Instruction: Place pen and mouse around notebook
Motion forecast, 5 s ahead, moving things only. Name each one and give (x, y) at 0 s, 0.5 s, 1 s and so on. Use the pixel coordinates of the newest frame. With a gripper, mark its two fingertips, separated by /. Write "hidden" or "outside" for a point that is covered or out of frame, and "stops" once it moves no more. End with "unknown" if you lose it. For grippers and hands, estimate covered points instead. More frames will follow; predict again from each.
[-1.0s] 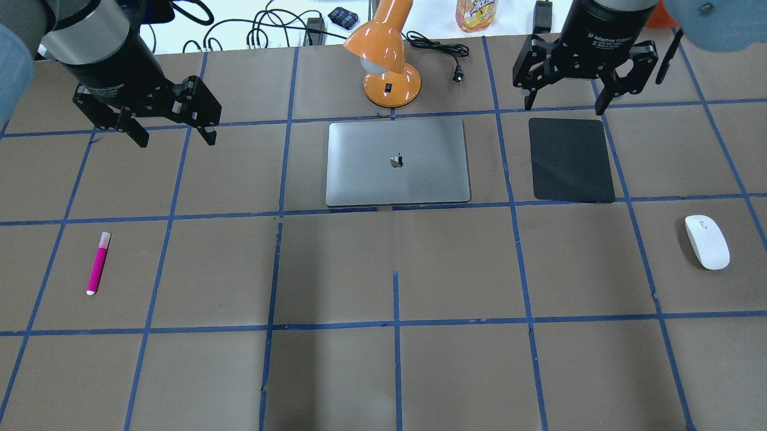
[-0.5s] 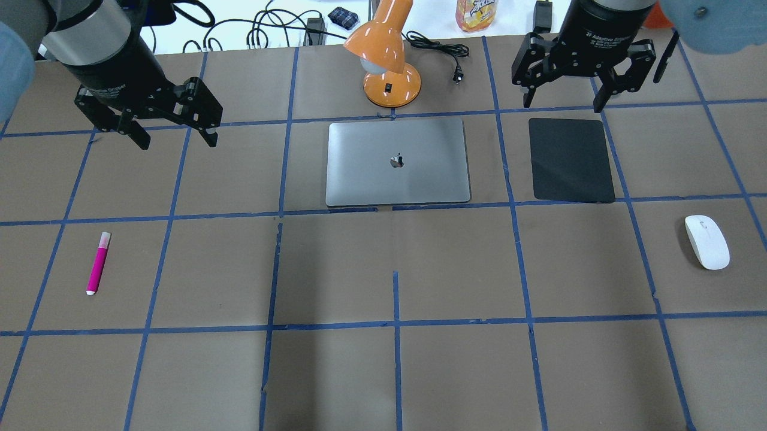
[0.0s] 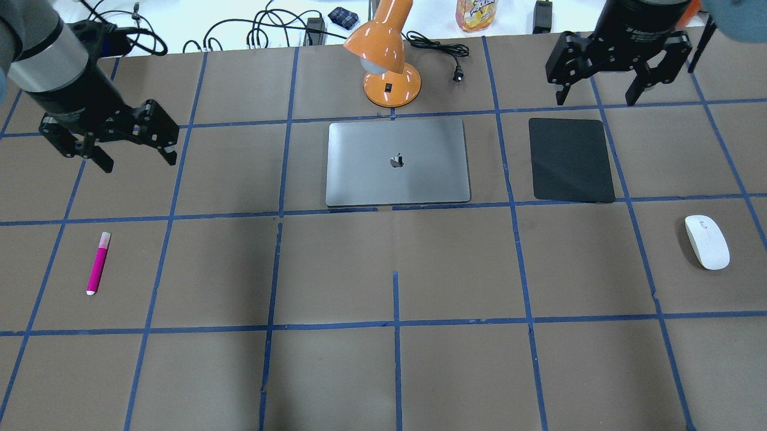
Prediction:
pink pen: (98, 263) (98, 263) (98, 263) (98, 263) (98, 263) (94, 262) (110, 256) (163, 251) (256, 255) (332, 254) (379, 244)
white computer mouse: (707, 242) (707, 242) (707, 242) (707, 242) (707, 242) (707, 243) (710, 233) (695, 196) (628, 157) (580, 153) (566, 156)
robot's left gripper: (112, 170)/(171, 163) (65, 234)/(111, 233) (58, 255)/(101, 258) (65, 262)/(105, 264) (82, 267)/(106, 268) (89, 268)/(99, 268) (97, 264)/(105, 263) (162, 257)/(169, 252) (262, 264)/(268, 257) (344, 264)/(346, 256) (387, 245)/(387, 238)
robot's right gripper: (565, 100)/(629, 101) (675, 128)/(737, 132) (721, 187)/outside (691, 224)/(734, 221) (681, 236)/(723, 233) (683, 238)/(719, 235) (690, 237)/(718, 235) (680, 192)/(709, 189) (605, 151)/(633, 150) (555, 147)/(582, 149) (549, 147)/(583, 150)

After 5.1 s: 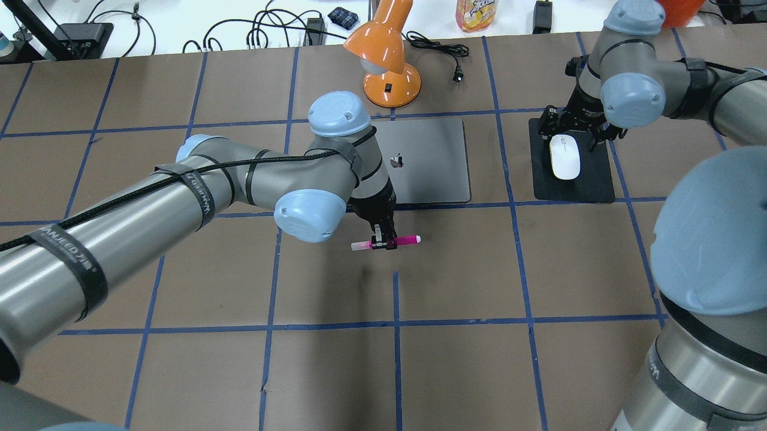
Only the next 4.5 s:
robot's left gripper: (391, 246)/(391, 240) (393, 253)/(393, 246) (378, 244)/(385, 214) (303, 215)/(331, 178) (212, 194)/(263, 171) (170, 178)/(228, 170) (174, 150)/(234, 146) (162, 153)/(222, 157) (154, 146)/(215, 150) (156, 138)/(218, 138)
robot's right gripper: (548, 145)/(586, 149) (547, 124)/(594, 127) (536, 120)/(594, 124) (527, 131)/(591, 134) stops

